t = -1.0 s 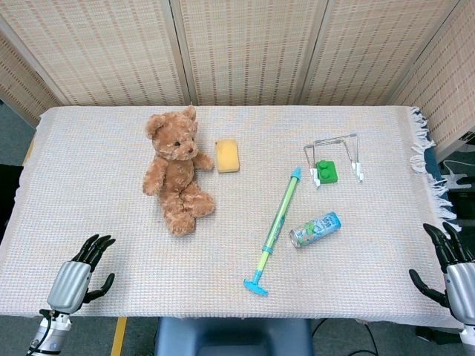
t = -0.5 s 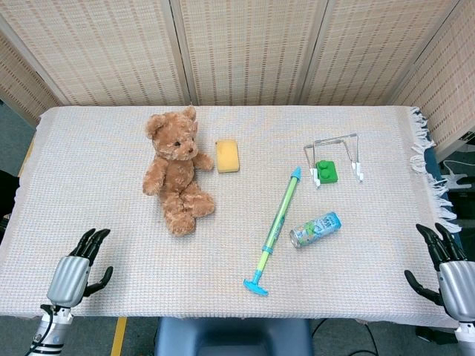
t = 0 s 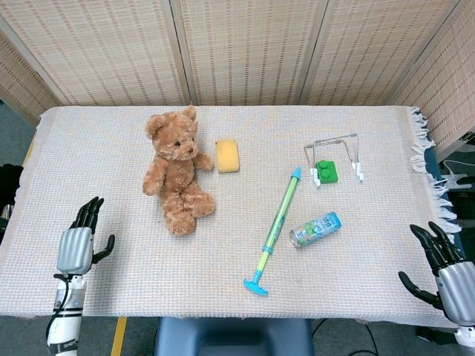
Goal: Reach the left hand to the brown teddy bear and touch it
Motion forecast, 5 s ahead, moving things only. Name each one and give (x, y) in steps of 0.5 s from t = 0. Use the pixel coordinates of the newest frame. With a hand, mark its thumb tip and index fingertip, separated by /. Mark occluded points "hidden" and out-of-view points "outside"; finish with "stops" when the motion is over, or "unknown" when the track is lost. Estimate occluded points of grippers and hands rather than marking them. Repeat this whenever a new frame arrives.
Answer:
left robot hand: (113, 235)/(103, 199) (141, 214)/(130, 179) (157, 202)/(140, 169) (163, 196)/(143, 164) (161, 194)/(143, 164) (160, 196)/(144, 167) (156, 195)/(141, 165) (154, 192)/(140, 161) (156, 194)/(145, 165) stops
right robot hand: (400, 273)/(411, 225) (395, 279)/(402, 231) (394, 280)/(401, 232) (394, 281)/(399, 233) (392, 282)/(397, 234) stops

